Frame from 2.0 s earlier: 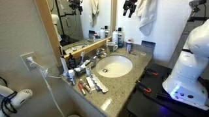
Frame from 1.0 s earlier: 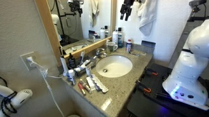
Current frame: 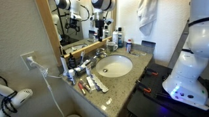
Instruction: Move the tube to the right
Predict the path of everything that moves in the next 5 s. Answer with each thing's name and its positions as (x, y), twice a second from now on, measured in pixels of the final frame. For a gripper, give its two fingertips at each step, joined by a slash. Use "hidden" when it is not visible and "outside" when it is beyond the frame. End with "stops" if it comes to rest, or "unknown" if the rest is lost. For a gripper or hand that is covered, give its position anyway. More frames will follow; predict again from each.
small white tube: (88, 71) (88, 71) (88, 71) (88, 71) (88, 71) (89, 70) (89, 67) (89, 65) (89, 62) (88, 56) (89, 53)
silver foil blister pack: (100, 84) (100, 84) (100, 84) (100, 84) (100, 84) (100, 84) (101, 85) (102, 86) stops
gripper: (99, 41)/(101, 42) (93, 46)/(97, 47) (88, 50)/(94, 51) (87, 57)/(94, 57) (87, 61)/(94, 62) (89, 65)/(93, 65) (90, 65)/(91, 65) (89, 62)/(89, 62) (88, 56)/(89, 56) (88, 49)/(88, 50) (89, 47)/(89, 48)

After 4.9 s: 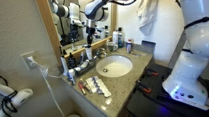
gripper: (89, 47)/(89, 48) (91, 48)/(91, 48) (91, 50)/(91, 50) (90, 52)/(90, 52) (89, 52)/(89, 52) (89, 52)/(89, 52) (89, 51)/(90, 54) (90, 50)/(90, 53) (91, 46)/(91, 50) (97, 38)/(96, 40) (102, 30)/(99, 32)

